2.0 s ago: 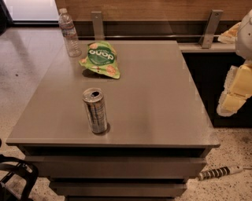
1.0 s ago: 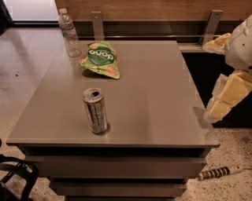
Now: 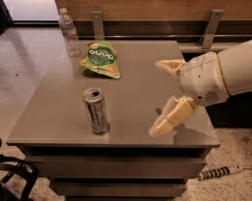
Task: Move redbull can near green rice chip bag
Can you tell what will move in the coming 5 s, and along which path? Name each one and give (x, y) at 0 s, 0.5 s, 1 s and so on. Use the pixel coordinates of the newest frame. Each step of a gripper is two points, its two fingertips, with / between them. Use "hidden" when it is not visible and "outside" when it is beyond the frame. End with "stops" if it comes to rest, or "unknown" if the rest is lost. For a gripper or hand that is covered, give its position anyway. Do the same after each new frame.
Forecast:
robot gripper: (156, 64)/(152, 134) (146, 66)/(139, 134) (142, 71)/(134, 135) (136, 75)/(126, 137) (131, 79)/(119, 139) (124, 81)/(111, 139) (115, 80)/(103, 138) (106, 81)/(96, 133) (97, 90)/(89, 120) (96, 92)/(88, 119) (95, 93)/(87, 118)

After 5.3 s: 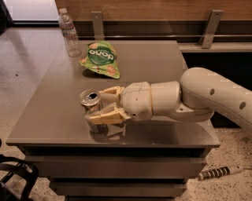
silver Red Bull can: (94, 111) (104, 95) (115, 80) (127, 67) (139, 54) (142, 51) (142, 48) (139, 48) (137, 48) (135, 49) (135, 48)
robot gripper: (94, 95)/(86, 117) (104, 79)/(97, 99) (116, 66)/(109, 83) (128, 54)/(120, 67) (139, 43)/(132, 52) (143, 40)/(136, 50) (142, 38)/(135, 47) (140, 37)/(132, 46) (138, 38)/(131, 48) (136, 39)/(129, 49) (135, 39)/(128, 49)

